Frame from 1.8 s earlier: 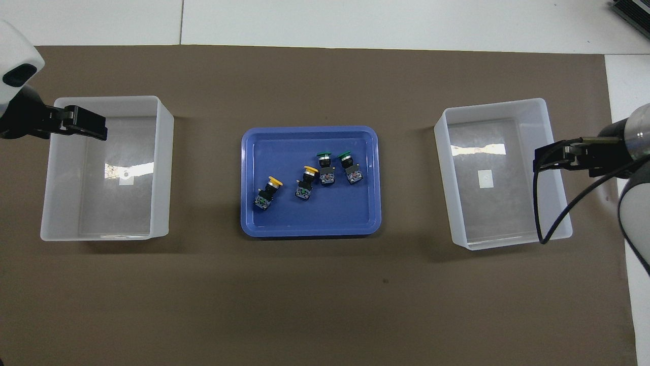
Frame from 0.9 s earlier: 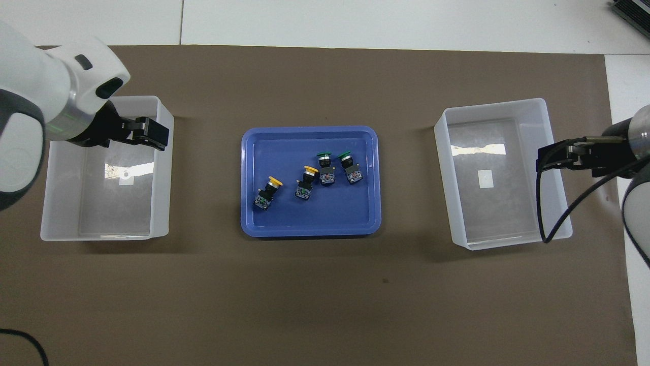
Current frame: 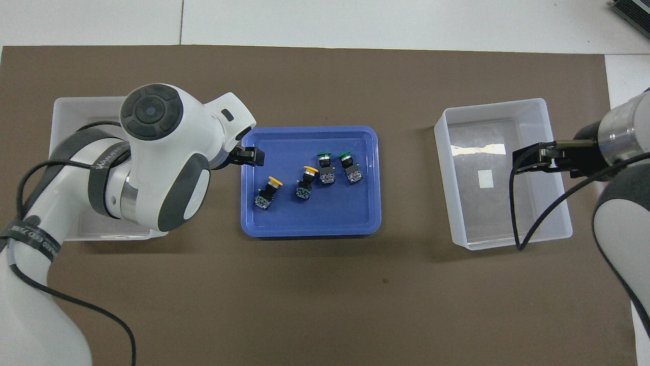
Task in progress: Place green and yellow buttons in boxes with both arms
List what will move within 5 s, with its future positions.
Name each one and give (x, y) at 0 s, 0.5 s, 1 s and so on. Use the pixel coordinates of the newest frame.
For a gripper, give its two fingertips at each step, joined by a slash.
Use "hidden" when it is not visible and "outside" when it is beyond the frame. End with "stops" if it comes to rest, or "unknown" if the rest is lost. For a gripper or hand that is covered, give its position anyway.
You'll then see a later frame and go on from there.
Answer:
yellow push button: (267, 193) (267, 193) (267, 193) hidden hidden hidden hidden hidden (149, 130) (122, 144) (134, 156)
robot's left gripper: (251, 159)/(211, 156) (276, 173)/(238, 167) (286, 183)/(251, 175) (286, 194)/(253, 185) (286, 197)/(259, 189) (279, 198)/(264, 193) (278, 195)/(262, 190) (245, 158)/(227, 156) (165, 134)/(145, 135) (130, 146)/(111, 149) (144, 159)/(127, 161)
robot's right gripper: (571, 171)/(517, 168) (581, 174)/(526, 170) (582, 174)/(527, 170) (578, 174)/(523, 171) (574, 173)/(520, 169) (552, 167)/(499, 166) (510, 162)/(459, 166) (451, 153)/(407, 169) (402, 149)/(365, 169) (378, 154)/(345, 173) (376, 156)/(345, 173)

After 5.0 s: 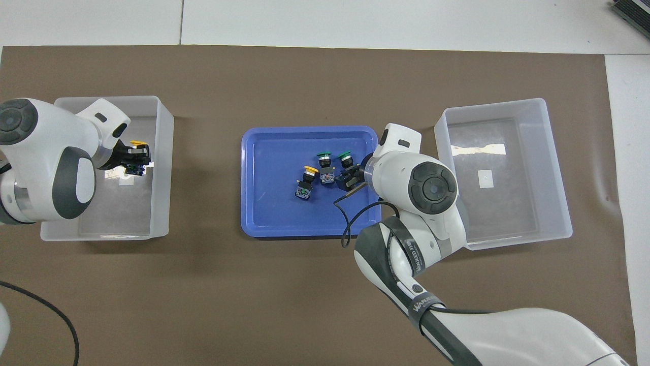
green push button: (350, 168) (350, 168) (350, 168) (351, 159) (413, 143) (484, 149) (495, 154) stops
robot's left gripper: (145, 159)/(127, 162) (144, 161)/(121, 164) (144, 151)/(106, 156) (149, 132)/(107, 135) (225, 137)/(188, 140) (293, 161)/(259, 164) (313, 176)/(280, 176) (322, 188)/(290, 185) (317, 190)/(299, 187) (313, 188)/(298, 186) (292, 164)/(276, 163)
robot's right gripper: (376, 156)/(345, 173) (362, 160)/(341, 172) (363, 167)/(344, 178) (360, 164)/(346, 168) (424, 150)/(407, 152) (496, 158)/(479, 160) (504, 161)/(489, 162) (496, 158)/(482, 159) (515, 155)/(481, 158) (522, 142)/(483, 146) (479, 142)/(438, 143)

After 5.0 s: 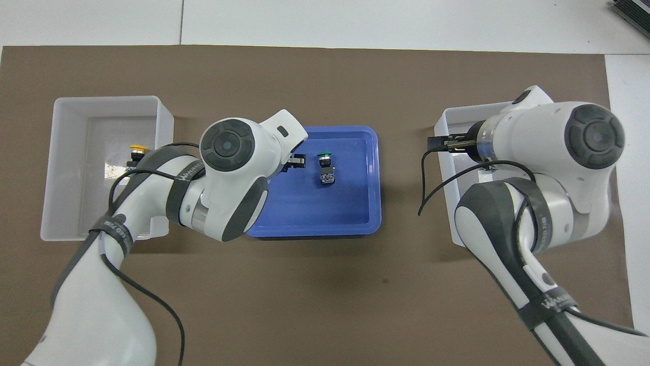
yellow push button: hidden (177, 126) (100, 131) (80, 151) (95, 163) (103, 166) stops
green push button: (326, 169) (326, 169) (326, 169) (326, 169) (326, 169) (326, 169) (326, 169) (326, 169) (326, 168) (330, 159) (396, 141)
robot's left gripper: (287, 160)/(271, 159) (190, 132)/(173, 135) (106, 138)/(88, 140) (88, 161)/(71, 162) (102, 170)/(86, 171) (113, 165)/(84, 167) (111, 139)/(79, 141) (139, 132)/(102, 132) (152, 135)/(107, 133) (137, 134)/(88, 133) (137, 145)/(89, 144)
robot's right gripper: (473, 143)/(432, 145) (412, 153)/(374, 158) (381, 153)/(344, 159) (367, 154)/(330, 160) (360, 157)/(323, 165) (357, 160)/(321, 167) (348, 164)/(312, 173) (346, 165)/(312, 175) (335, 169)/(318, 173) (339, 158)/(324, 161) (410, 141)/(394, 143)

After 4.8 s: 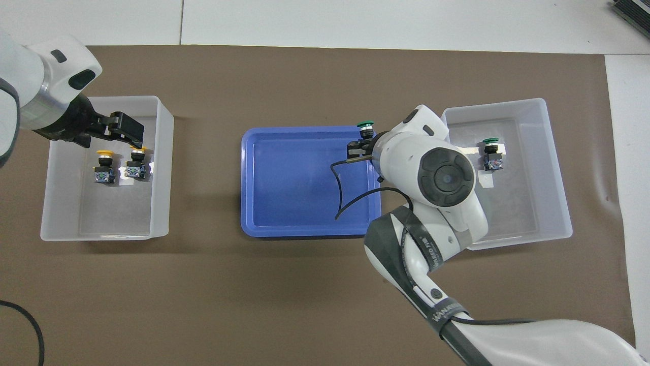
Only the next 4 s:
green push button: (368, 140) (452, 142) (460, 146) (467, 150) (474, 152) stops
robot's left gripper: (137, 143)/(88, 142) (136, 146)/(88, 145) (136, 146)/(88, 145) (136, 145)/(88, 145) (136, 145)/(88, 145) (136, 139)/(88, 138) (130, 126)/(81, 126) (129, 121)/(80, 121) (128, 119)/(79, 120)
robot's right gripper: (379, 142)/(363, 143) (463, 145)/(446, 147) (493, 154)/(476, 157) (477, 152)/(462, 154) (486, 153)/(468, 155) (502, 146)/(465, 148) (532, 159)/(487, 161) (559, 167)/(508, 168) (586, 175)/(530, 176)

